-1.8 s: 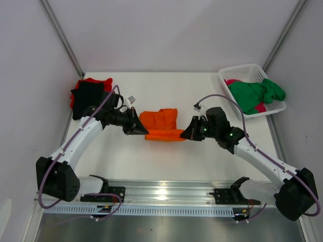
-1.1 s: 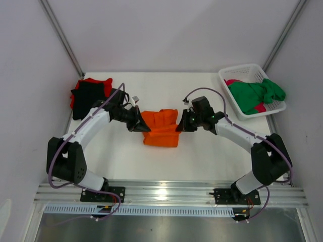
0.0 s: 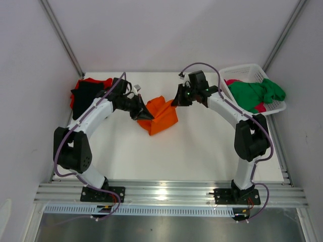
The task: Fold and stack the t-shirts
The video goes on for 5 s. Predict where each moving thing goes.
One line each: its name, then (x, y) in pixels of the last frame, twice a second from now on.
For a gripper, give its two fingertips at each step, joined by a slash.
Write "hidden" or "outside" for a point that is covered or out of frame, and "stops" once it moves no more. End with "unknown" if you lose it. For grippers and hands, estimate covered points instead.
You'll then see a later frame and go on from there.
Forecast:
orange t-shirt: (158, 116) (158, 116) (157, 119) (160, 127) (161, 129) (161, 130) (161, 131) (161, 128) (162, 127) (162, 126) (162, 124)
robot's left gripper: (154, 119)/(154, 119) (154, 118)/(154, 118) (148, 133)/(148, 133) (146, 136)/(146, 136) (146, 136)/(146, 136) (146, 134)/(146, 134) (147, 132)/(147, 132) (148, 129)/(148, 129) (148, 126)/(148, 126) (149, 126)/(149, 126) (150, 122)/(150, 122)
robot's right gripper: (173, 105)/(173, 105) (174, 108)/(174, 108) (178, 123)/(178, 123) (180, 135)/(180, 135) (178, 142)/(178, 142) (175, 142)/(175, 142) (173, 141)/(173, 141) (175, 129)/(175, 129) (176, 122)/(176, 122) (175, 120)/(175, 120) (176, 118)/(176, 118)

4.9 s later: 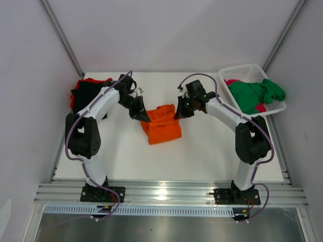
orange t-shirt: (162, 125) (162, 123) (161, 119) (160, 118) (159, 117) (157, 117) (155, 116) (154, 111) (153, 107) (152, 104) (152, 101)
robot's left gripper: (150, 122)/(150, 122) (151, 121)/(151, 121) (151, 119)/(151, 119) (151, 119)/(151, 119) (145, 115)/(145, 115) (142, 121)/(142, 121) (139, 114)/(139, 114) (138, 108)/(138, 108) (135, 97)/(135, 97) stops
robot's right gripper: (176, 118)/(176, 118) (175, 114)/(175, 114) (174, 108)/(174, 108) (173, 108)/(173, 108) (172, 109)/(172, 109) (171, 111)/(171, 111) (170, 112)/(170, 112) (168, 107)/(168, 107) (165, 97)/(165, 97) (163, 96)/(163, 96) (162, 97)/(162, 97)

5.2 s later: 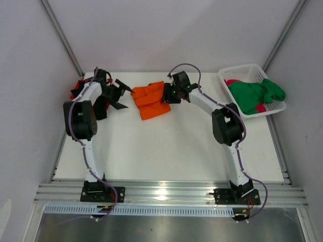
orange t-shirt: (151, 100) (151, 100) (151, 100) (151, 100) (151, 100) (151, 104) (155, 120) (157, 130) stops
robot's left gripper: (128, 106)/(135, 93) (130, 106)/(136, 93) (141, 112)/(147, 99) (134, 96)/(140, 85) (128, 91)/(132, 83) (125, 98)/(129, 92) (126, 97)/(131, 90) (127, 97)/(132, 89) (128, 102)/(134, 94) (127, 106)/(133, 98) (128, 109)/(134, 102)
robot's right gripper: (161, 102)/(168, 103) (164, 106)/(171, 105) (155, 102)/(161, 101) (152, 108)/(158, 109) (149, 109)/(154, 109) (152, 116)/(157, 117) (158, 140)/(164, 140) (161, 150)/(168, 149) (156, 135)/(163, 134) (147, 118)/(155, 121) (154, 122)/(161, 127)

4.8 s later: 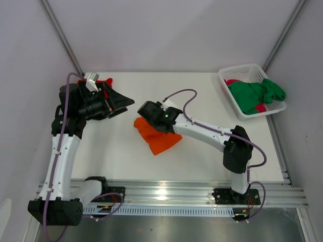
orange t-shirt: (157, 130) (157, 130) (157, 130) (157, 130) (157, 129) (155, 127) (154, 126) (153, 125) (153, 123) (152, 121) (152, 116)
robot's left gripper: (127, 108)/(134, 101) (129, 111)/(135, 104) (128, 114)/(133, 107) (128, 115)/(134, 108) (128, 116)/(134, 109) (129, 119)/(135, 111) (129, 119)/(134, 112) (129, 121)/(135, 114) stops
robot's right gripper: (150, 117)/(157, 122) (156, 130)/(162, 135) (154, 132)/(160, 137) (152, 130)/(158, 134) (150, 128)/(156, 131) (148, 125)/(150, 126) (147, 124)/(147, 124) (147, 122)/(147, 122) (146, 118)/(146, 118) (146, 111)/(146, 111) (148, 99)/(148, 99)

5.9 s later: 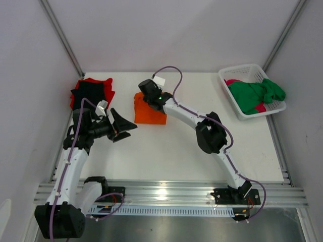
robot's left gripper: (130, 134)/(136, 126) (126, 136)/(134, 127) (127, 119)/(135, 108) (139, 119)/(147, 108) (142, 119)/(150, 109) (144, 121)/(152, 111) (145, 117)/(152, 107) (145, 118)/(153, 108) (145, 118)/(153, 108) (144, 122)/(152, 111) (142, 129)/(151, 118)
robot's right gripper: (149, 96)/(149, 96) (152, 97)/(152, 97) (152, 100)/(152, 100) (151, 100)/(151, 100) (154, 100)/(154, 100) (153, 101)/(153, 101) (151, 102)/(151, 102) (151, 102)/(151, 102) (152, 102)/(152, 102) (151, 103)/(151, 103) (150, 106)/(150, 106)

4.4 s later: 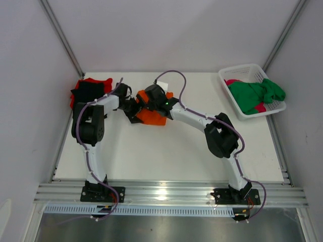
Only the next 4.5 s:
orange t-shirt: (153, 108) (150, 113) (149, 117) (149, 117) (148, 113) stops
robot's left gripper: (144, 122)/(152, 111) (142, 129)/(151, 118) (143, 144)/(153, 134) (146, 141)/(157, 132) (141, 145)/(153, 136) (140, 146)/(152, 137) (138, 148)/(150, 140) (136, 136)/(148, 130) (124, 115)/(134, 116) (121, 120)/(128, 126)
robot's right gripper: (151, 103)/(151, 103) (150, 106)/(150, 106) (151, 109)/(151, 109) (152, 108)/(152, 108) (146, 103)/(146, 103) (144, 107)/(152, 107) (145, 102)/(153, 101) (145, 104)/(153, 104) (147, 107)/(154, 106) (147, 114)/(154, 114)

